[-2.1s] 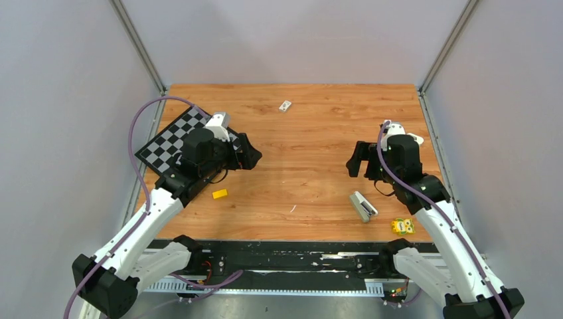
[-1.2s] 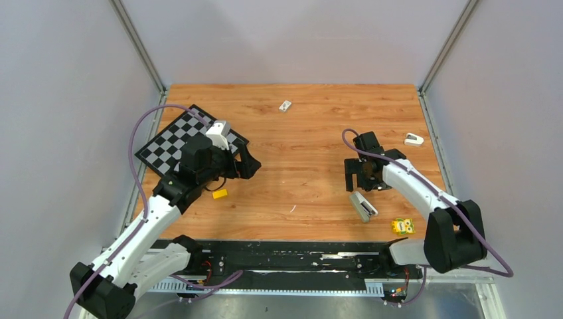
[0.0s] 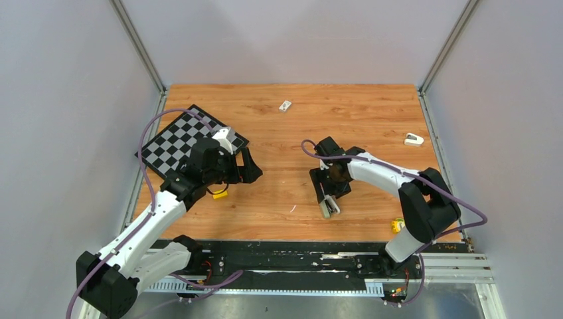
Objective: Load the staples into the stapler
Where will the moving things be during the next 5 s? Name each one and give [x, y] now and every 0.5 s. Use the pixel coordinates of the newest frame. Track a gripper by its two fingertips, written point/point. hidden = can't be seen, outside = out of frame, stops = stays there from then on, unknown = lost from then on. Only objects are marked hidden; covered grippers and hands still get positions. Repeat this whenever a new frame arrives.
grey-green stapler: [328, 204] [327, 203] [327, 202] [323, 197] [304, 176] [301, 173] [300, 173] [296, 184] [289, 197] [284, 184] [285, 173]
robot's left gripper: [240, 171]/[261, 171] [242, 173]/[263, 172] [243, 173]/[263, 172] [249, 173]/[266, 172] [274, 176]/[289, 176] [290, 184]/[302, 184] [287, 180]/[292, 180] [273, 163]/[279, 163] [267, 161]/[280, 161] [267, 171]/[284, 171] [277, 186]/[290, 186]
robot's right gripper: [319, 201]/[335, 197] [335, 200]/[341, 198] [336, 208]/[340, 207] [332, 207]/[333, 206] [309, 187]/[309, 187] [304, 186]/[305, 186] [306, 187]/[306, 187] [302, 204]/[302, 204] [295, 211]/[295, 211] [288, 195]/[288, 195] [288, 186]/[288, 186]

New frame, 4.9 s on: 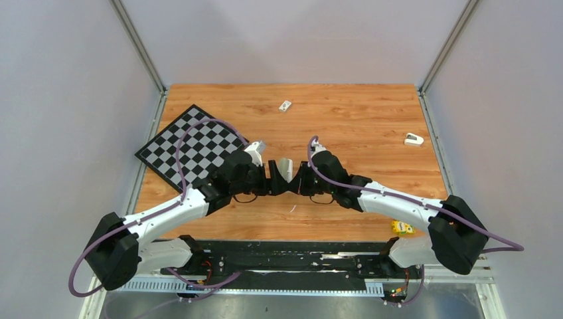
grey-green stapler: [285, 174] [285, 173] [282, 177] [277, 185] [276, 176] [274, 168] [273, 165] [272, 159] [270, 148] stops
robot's left gripper: [276, 186]/[291, 186] [279, 183]/[285, 183] [264, 158]/[270, 157] [267, 160]/[273, 159] [257, 165]/[273, 163] [266, 168]/[278, 167] [275, 168]/[278, 167] [272, 161]/[276, 161] [267, 145]/[272, 144] [265, 149]/[275, 148] [256, 129]/[280, 129]
robot's right gripper: [287, 187]/[288, 187] [289, 186]/[289, 186] [287, 197]/[288, 196] [286, 203]/[286, 203] [280, 196]/[280, 196] [277, 189]/[277, 189] [277, 188]/[277, 188] [278, 183]/[294, 187] [302, 179]/[324, 181] [314, 180]/[337, 184] [352, 143]/[371, 160]

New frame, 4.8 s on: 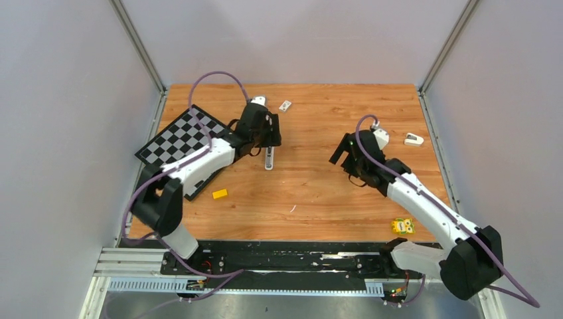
small white stapler: [413, 139] [413, 139] [413, 139] [413, 139] [413, 139] [384, 146] [350, 154] [311, 163] [301, 166] stops
robot's left gripper: [262, 138]/[280, 137] [244, 144]/[269, 148] [229, 157]/[255, 163] [227, 158]/[253, 164] [227, 158]/[253, 164] [225, 158]/[251, 164] [242, 160]/[263, 163] [273, 164]/[285, 162] [288, 170]/[300, 169] [296, 173]/[302, 172] [298, 172]/[301, 172]
robot's right gripper: [333, 157]/[356, 169] [390, 127]/[408, 142] [411, 138]/[418, 145] [407, 139]/[414, 145] [409, 142]/[412, 145] [399, 148]/[402, 150] [350, 163]/[354, 163] [312, 173]/[315, 172] [304, 176]/[307, 175] [304, 175]/[307, 174] [311, 174]/[314, 172]

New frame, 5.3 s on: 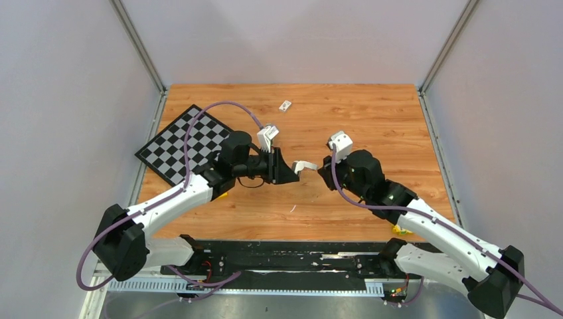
small white stapler: [303, 167] [296, 175] [295, 170] [294, 165] [294, 165] [294, 166] [295, 167] [294, 162] [293, 156] stops
robot's left gripper: [295, 177]/[299, 178] [291, 181]/[294, 183] [291, 175]/[295, 176] [291, 172]/[295, 172] [291, 171]/[295, 172] [289, 175]/[293, 175] [288, 183]/[292, 183] [285, 186]/[289, 187] [285, 171]/[289, 171] stops
robot's right gripper: [318, 170]/[321, 168] [312, 170]/[319, 164] [295, 185]/[303, 177] [294, 179]/[302, 172] [290, 178]/[299, 169] [299, 171]/[305, 166] [303, 167]/[308, 162] [302, 166]/[309, 159] [296, 174]/[312, 166] [289, 159]/[297, 157] [283, 159]/[286, 158]

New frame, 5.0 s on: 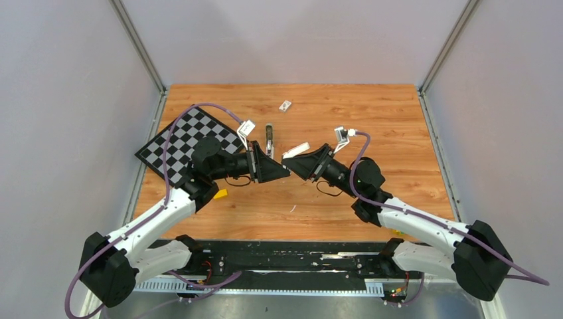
small white stapler: [295, 153] [305, 149] [315, 145] [331, 168] stops
robot's left gripper: [288, 171]/[290, 172] [286, 169]/[289, 172] [261, 163]/[279, 172] [246, 167]/[267, 177] [237, 166]/[260, 174] [244, 135]/[270, 140] [264, 97]/[286, 101] [274, 110]/[291, 114] [278, 107]/[294, 108] stops
robot's right gripper: [282, 159]/[285, 158] [286, 156]/[288, 155] [310, 145]/[316, 145] [328, 169]/[334, 169] [328, 171]/[335, 171] [322, 164]/[342, 165] [325, 156]/[349, 157] [320, 159]/[345, 159] [320, 150]/[345, 150] [323, 148]/[348, 149] [327, 147]/[352, 147]

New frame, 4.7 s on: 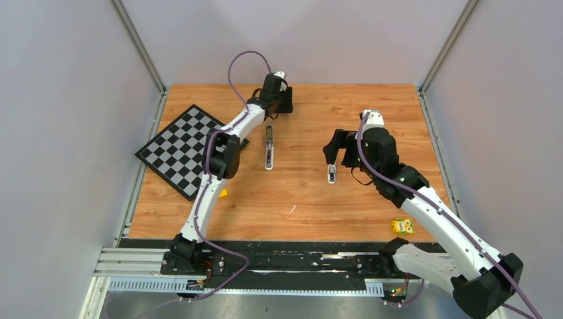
small white staple box: hidden hidden hidden hidden [300, 144] [296, 167] hidden hidden hidden [305, 203] [305, 203]
robot's left gripper: [280, 108]/[292, 108] [280, 108]/[290, 107] [281, 109]/[288, 108] [288, 112]/[295, 111] [296, 139]/[302, 140] [290, 174]/[297, 176] [291, 200]/[301, 208] [289, 195]/[301, 204] [303, 196]/[314, 206] [297, 199]/[307, 211] [295, 198]/[304, 209]
robot's right gripper: [325, 148]/[350, 148] [329, 147]/[355, 146] [336, 145]/[363, 145] [339, 147]/[366, 146] [343, 149]/[370, 149] [343, 163]/[369, 163] [335, 185]/[358, 186] [328, 190]/[347, 190] [328, 188]/[348, 188] [330, 188]/[339, 188] [314, 191]/[319, 192]

